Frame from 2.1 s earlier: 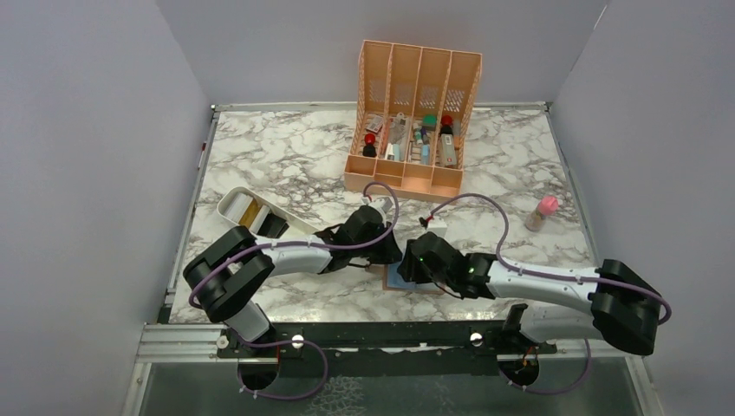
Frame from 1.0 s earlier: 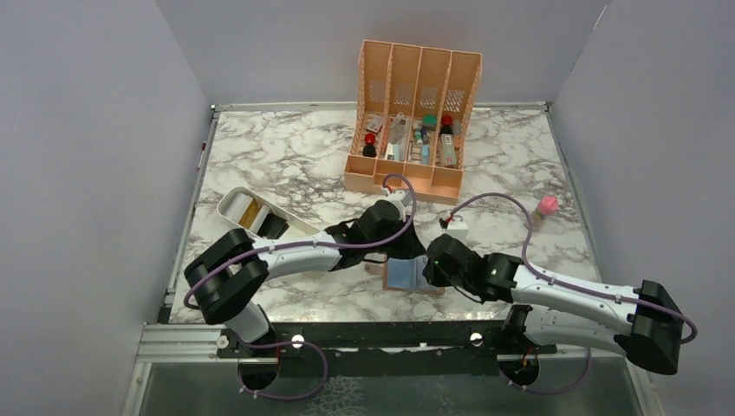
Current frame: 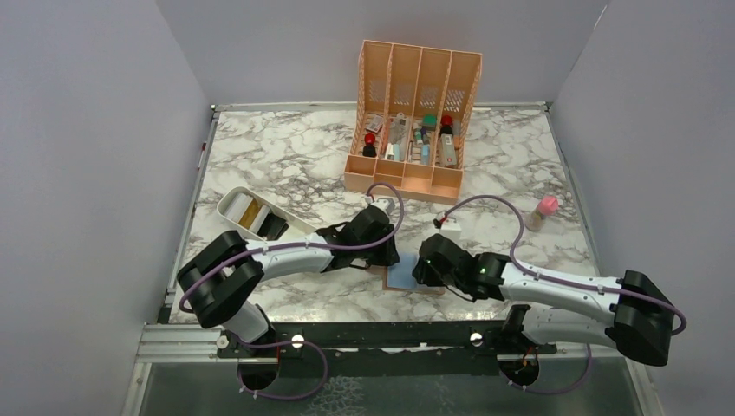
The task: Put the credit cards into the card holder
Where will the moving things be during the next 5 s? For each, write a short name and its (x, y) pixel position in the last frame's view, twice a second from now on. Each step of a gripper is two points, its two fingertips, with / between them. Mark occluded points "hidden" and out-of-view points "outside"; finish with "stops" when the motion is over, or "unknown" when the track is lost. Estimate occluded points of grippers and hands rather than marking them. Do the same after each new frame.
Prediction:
robot's left gripper: (393, 257)/(398, 258) (372, 239)/(376, 239) (362, 241)/(367, 241) (378, 259)/(380, 259) (390, 256)/(391, 256) (392, 256)/(392, 256) (396, 257)/(396, 257) (406, 263)/(406, 263) (405, 264)/(406, 264) (394, 265)/(394, 265) (397, 264)/(397, 264)
robot's right gripper: (414, 272)/(422, 273) (394, 272)/(414, 274) (399, 273)/(413, 273) stops

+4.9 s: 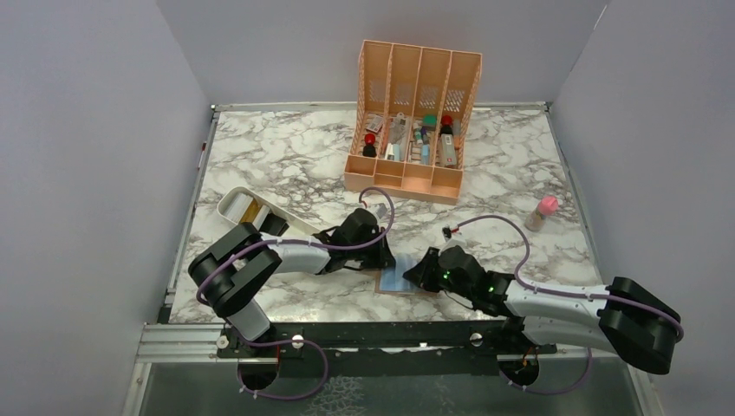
robot's left gripper: (397, 264)/(397, 264) (402, 267)/(402, 267) (424, 268)/(424, 268) (422, 269)/(422, 269) (390, 228)/(393, 228) (311, 200)/(321, 202) (268, 206)/(281, 212) (257, 210)/(273, 219) (242, 212)/(257, 220) (234, 209)/(251, 218) (239, 208)/(249, 213)
robot's right gripper: (404, 274)/(407, 275) (402, 269)/(412, 271) (421, 257)/(427, 257) (424, 271)/(424, 271) (427, 283)/(427, 283) (427, 277)/(431, 278) (425, 265)/(431, 266) (425, 263)/(431, 263) (428, 263)/(433, 263) (431, 263)/(438, 263) (434, 262)/(440, 263)

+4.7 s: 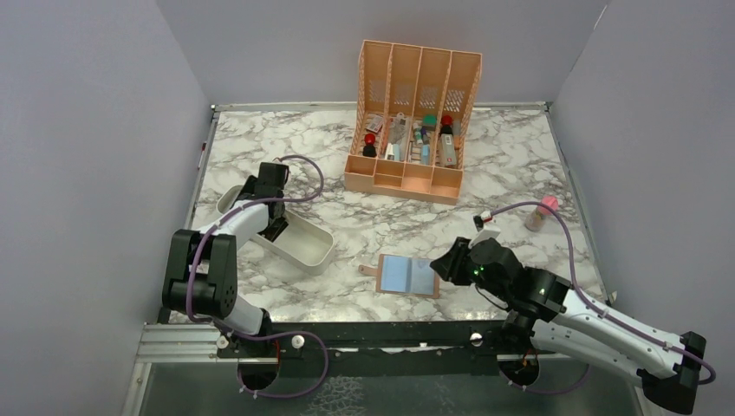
black credit card: (273, 228) (271, 226) (270, 225) (267, 219) (307, 192) (351, 226) (385, 254) (399, 264) (407, 269) (410, 272) (411, 274)
robot's left gripper: (235, 208)/(250, 216) (241, 207)/(248, 211) (245, 207)/(245, 207) (254, 195)/(254, 195) (302, 183)/(302, 183) (347, 231)/(347, 231) (380, 253)/(380, 253) (398, 264)/(398, 264) (404, 269)/(404, 269) stops
robot's right gripper: (432, 263)/(438, 263) (434, 262)/(440, 263) (434, 262)/(441, 262) (434, 262)/(441, 263) (424, 270)/(439, 271) (420, 275)/(438, 275) (435, 262)/(445, 264) (435, 267)/(443, 268) (434, 267)/(443, 269) (435, 267)/(446, 270) (435, 271)/(448, 276)

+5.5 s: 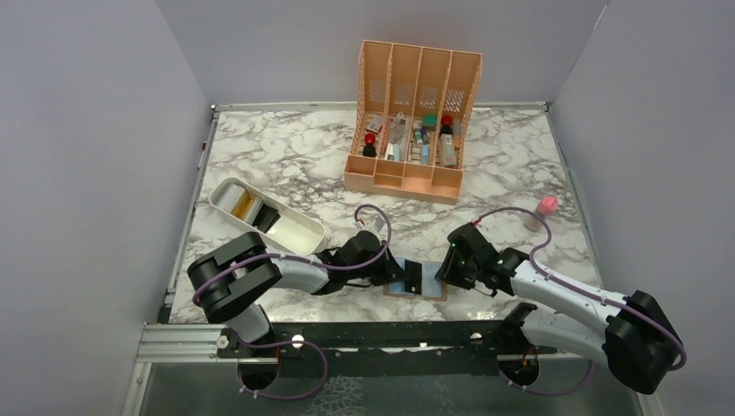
robot's left gripper: (408, 276)/(408, 276) (408, 277)/(408, 277) (404, 278)/(404, 278) (409, 278)/(409, 278) (410, 279)/(415, 278) (413, 279)/(418, 278) (415, 279)/(421, 279) (413, 276)/(421, 276) (390, 265)/(397, 266) (368, 255)/(374, 255) (324, 221)/(334, 221)
robot's right gripper: (436, 277)/(445, 281) (437, 277)/(445, 281) (435, 277)/(443, 281) (432, 276)/(440, 280) (429, 276)/(437, 280) (429, 277)/(436, 281) (430, 276)/(437, 280) (436, 280)/(444, 283) (428, 274)/(432, 276) (404, 274)/(419, 276) (388, 278)/(410, 279)

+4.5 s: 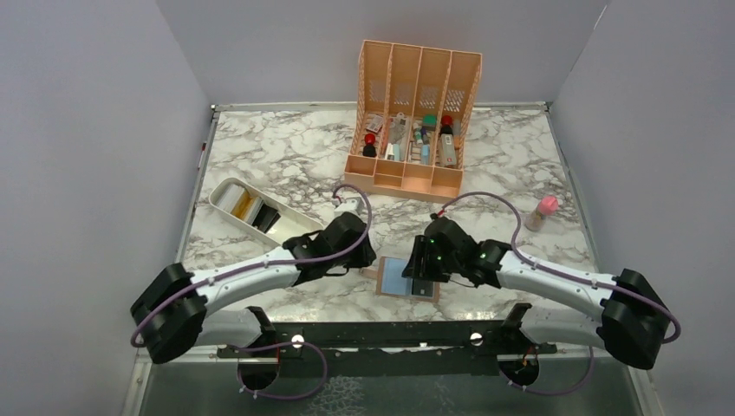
robot's left gripper: (368, 256)/(374, 256) (325, 221)/(334, 221) (307, 228)/(318, 229) (323, 235)/(333, 236) (330, 236)/(340, 237) stops
robot's right gripper: (404, 274)/(419, 276) (389, 278)/(410, 279) (384, 280)/(407, 279) (386, 279)/(407, 279) (387, 278)/(408, 278) (395, 278)/(418, 278) (400, 272)/(424, 271) (401, 272)/(425, 269) stops

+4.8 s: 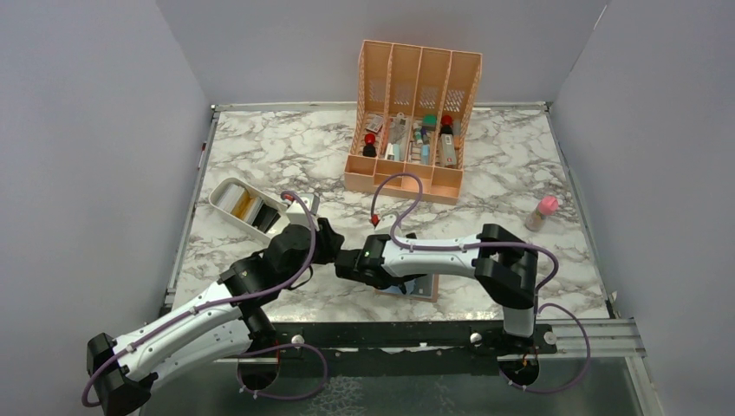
robot's left gripper: (332, 236)/(342, 237) (331, 237)/(341, 238) (347, 246)/(354, 247) (349, 244)/(356, 245) (349, 246)/(356, 246) (372, 259)/(376, 260) (382, 267)/(383, 267) (398, 261)/(399, 261) (417, 267)/(417, 267) (409, 243)/(410, 244) (372, 211)/(374, 212)
robot's right gripper: (404, 270)/(425, 264) (404, 269)/(423, 264) (394, 269)/(412, 266) (386, 277)/(408, 274) (392, 277)/(404, 275) (394, 275)/(403, 275) (395, 275)/(402, 275) (394, 274)/(404, 273) (412, 265)/(421, 265) (415, 275)/(417, 275) (423, 280)/(425, 280)

